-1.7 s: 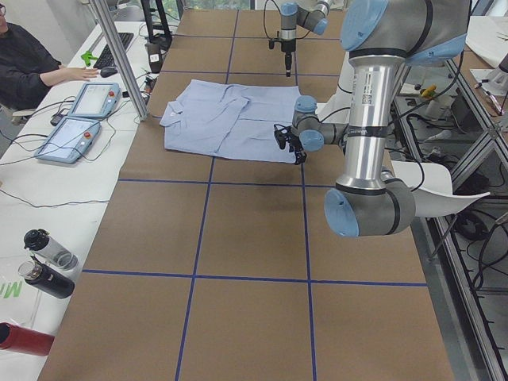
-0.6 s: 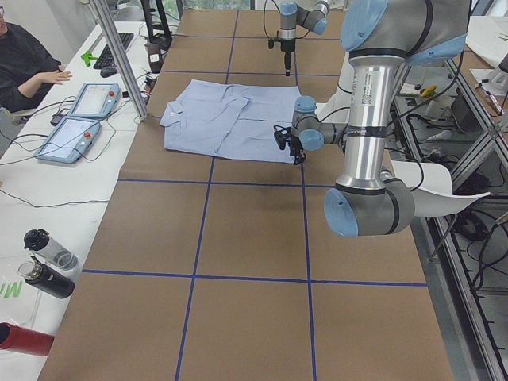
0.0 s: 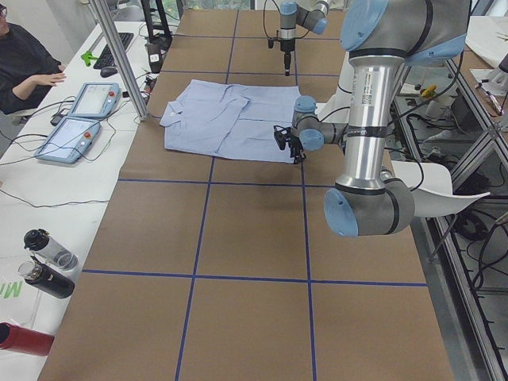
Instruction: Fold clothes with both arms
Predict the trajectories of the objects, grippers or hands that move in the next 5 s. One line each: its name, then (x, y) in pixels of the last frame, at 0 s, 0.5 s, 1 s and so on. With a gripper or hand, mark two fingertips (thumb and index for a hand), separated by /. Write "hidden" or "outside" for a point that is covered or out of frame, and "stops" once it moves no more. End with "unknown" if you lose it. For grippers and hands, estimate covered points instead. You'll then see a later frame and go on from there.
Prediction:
person's nearer hand (left in image): (54, 75)/(66, 75) (63, 73)/(76, 74) (73, 71)/(86, 73) (82, 69)/(96, 72) (87, 68)/(100, 71) (92, 68)/(104, 70) (96, 67)/(108, 68) (96, 66)/(109, 68) (96, 66)/(109, 67) (79, 69)/(92, 71) (61, 72)/(75, 75)
robot's left gripper: (296, 164)/(292, 157) (296, 164)/(293, 158) (296, 164)/(293, 159) (295, 160)/(295, 159) (295, 150)/(295, 150) (295, 147)/(295, 147) stops
robot's right gripper: (288, 77)/(288, 72) (288, 77)/(288, 72) (288, 77)/(288, 72) (287, 77)/(287, 71) (286, 77)/(288, 71) (290, 84)/(293, 77) (297, 92)/(299, 84) (298, 93)/(300, 85) stops

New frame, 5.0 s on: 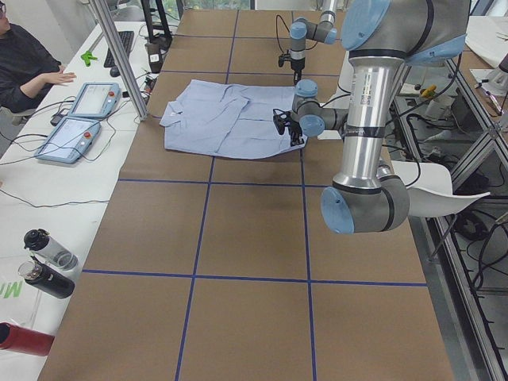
light blue shirt: (233, 119) (233, 119) (234, 118) (237, 114) (242, 113) (247, 113) (237, 118) (231, 119) (224, 119) (220, 119) (219, 118)
person's nearer hand (left in image): (61, 72)/(75, 75) (61, 72)/(75, 75) (61, 72)/(75, 74) (62, 72)/(75, 74) (68, 70)/(81, 73) (77, 68)/(91, 71) (95, 67)/(108, 69) (84, 69)/(97, 71) (70, 71)/(84, 73) (67, 71)/(82, 74) (83, 69)/(97, 71)
robot's left gripper: (293, 145)/(293, 145) (292, 145)/(292, 145) (292, 138)/(292, 138) (299, 130)/(299, 130) (314, 128)/(314, 127) (316, 120)/(316, 120) (283, 123)/(283, 123) (245, 131)/(245, 131) (217, 133)/(217, 133) (205, 134)/(205, 134) (195, 141)/(195, 140)
robot's right gripper: (298, 91)/(299, 89) (298, 89)/(298, 89) (296, 82)/(297, 82) (299, 73)/(299, 73) (303, 65)/(303, 65) (298, 66)/(298, 66) (275, 71)/(275, 71) (246, 69)/(246, 69) (223, 68)/(223, 67) (212, 70)/(212, 70) (208, 72)/(208, 72)

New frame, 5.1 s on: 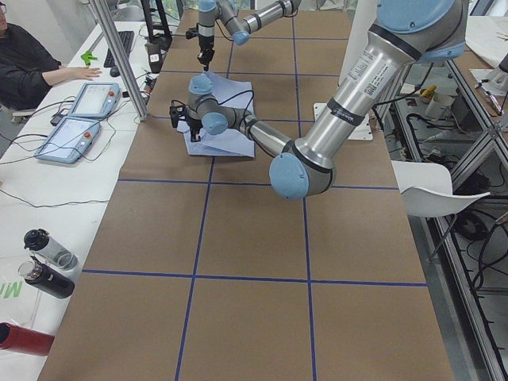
light blue shirt: (218, 117) (218, 118) (218, 118) (217, 119) (217, 119) (217, 120) (217, 120) (217, 120) (217, 120) (227, 113) (237, 105)
person's nearer hand (left in image): (87, 68)/(101, 71) (80, 70)/(94, 73) (73, 72)/(87, 74) (71, 72)/(85, 75) (74, 70)/(87, 74) (77, 68)/(90, 73) (80, 70)/(93, 75) (79, 71)/(91, 76) (74, 71)/(86, 77) stops
robot's left gripper: (193, 142)/(193, 142) (190, 147)/(190, 147) (190, 147)/(190, 146) (190, 145)/(190, 145) (189, 151)/(188, 137) (190, 146)/(188, 129) stops
robot's right gripper: (207, 73)/(207, 73) (206, 75)/(207, 75) (207, 75)/(207, 75) (206, 75)/(207, 75) (203, 73)/(208, 69) (214, 75)/(220, 70) (237, 78)/(243, 73) (245, 85)/(250, 79) (248, 87)/(251, 83) (250, 86)/(250, 86) (258, 78)/(258, 78)

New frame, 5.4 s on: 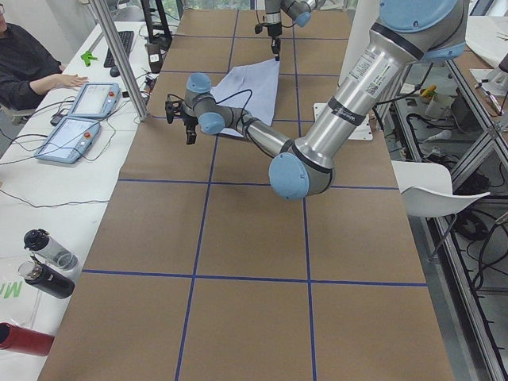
light blue shirt: (245, 99) (263, 96) (280, 94) stops
person's nearer hand (left in image): (75, 75)/(88, 79) (69, 77)/(82, 80) (64, 78)/(77, 81) (65, 76)/(78, 80) (66, 74)/(79, 78) stops
robot's left gripper: (189, 144)/(187, 127) (191, 146)/(189, 129) (193, 148)/(191, 130) (210, 136)/(209, 118) (248, 126)/(246, 109) (266, 131)/(265, 115) (271, 132)/(270, 116) (272, 134)/(271, 118) (272, 131)/(271, 123) (272, 124)/(272, 124) (260, 120)/(260, 120)
robot's right gripper: (280, 61)/(281, 61) (312, 60)/(312, 60) (330, 66)/(330, 65) (301, 65)/(304, 61) (263, 49)/(266, 48) (255, 48)/(258, 47) stops

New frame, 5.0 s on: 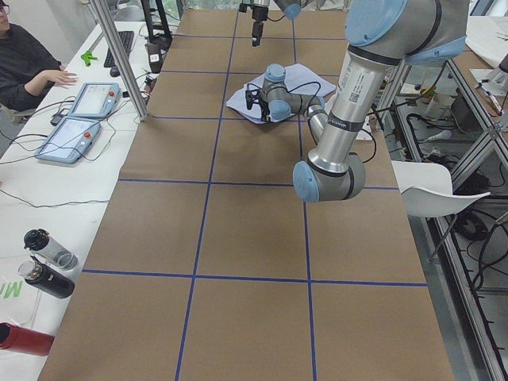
light blue shirt: (280, 93) (268, 99) (256, 104) (245, 109) (238, 111) (232, 112) stops
person's nearer hand (left in image): (63, 71)/(77, 76) (69, 72)/(83, 76) (75, 72)/(88, 76) (79, 72)/(92, 76) (76, 72)/(89, 76) stops
robot's left gripper: (261, 120)/(261, 120) (229, 125)/(229, 125) (203, 127)/(203, 127) (193, 120)/(193, 120) (182, 116)/(182, 116) (177, 112)/(177, 112) (175, 116)/(178, 107) (185, 122)/(189, 106) (213, 133)/(213, 115) (255, 131)/(249, 113) (282, 133)/(273, 118)

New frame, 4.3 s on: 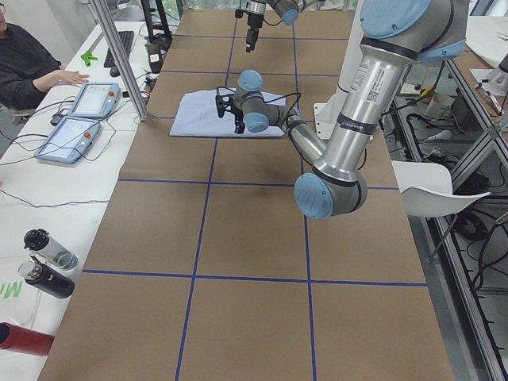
robot's left gripper: (237, 132)/(233, 114) (275, 131)/(267, 115) (284, 137)/(276, 123) (283, 137)/(276, 126) (284, 137)/(278, 126) (285, 137)/(279, 127) (284, 133)/(281, 128) (282, 131)/(281, 129) (281, 129)/(281, 128) stops
robot's right gripper: (249, 54)/(252, 52) (251, 54)/(254, 52) (251, 55)/(255, 52) (251, 55)/(255, 52) (251, 55)/(255, 52) (251, 55)/(255, 52) (252, 55)/(256, 52) (252, 55)/(256, 52) (255, 57)/(259, 55) (265, 72)/(271, 68) (273, 88)/(283, 81)

